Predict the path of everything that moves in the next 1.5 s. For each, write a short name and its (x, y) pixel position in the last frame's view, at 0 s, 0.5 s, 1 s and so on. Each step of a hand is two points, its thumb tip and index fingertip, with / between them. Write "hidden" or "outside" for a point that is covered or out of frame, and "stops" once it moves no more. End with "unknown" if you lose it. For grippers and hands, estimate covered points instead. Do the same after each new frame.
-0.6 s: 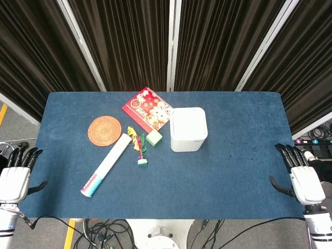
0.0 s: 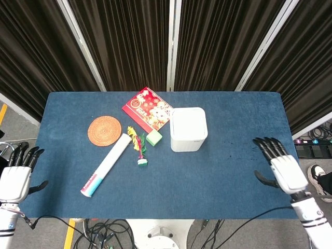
right robot hand: (255, 171)/(253, 140) (204, 153)/(192, 132) (199, 149)/(188, 130) (233, 153)/(228, 129)

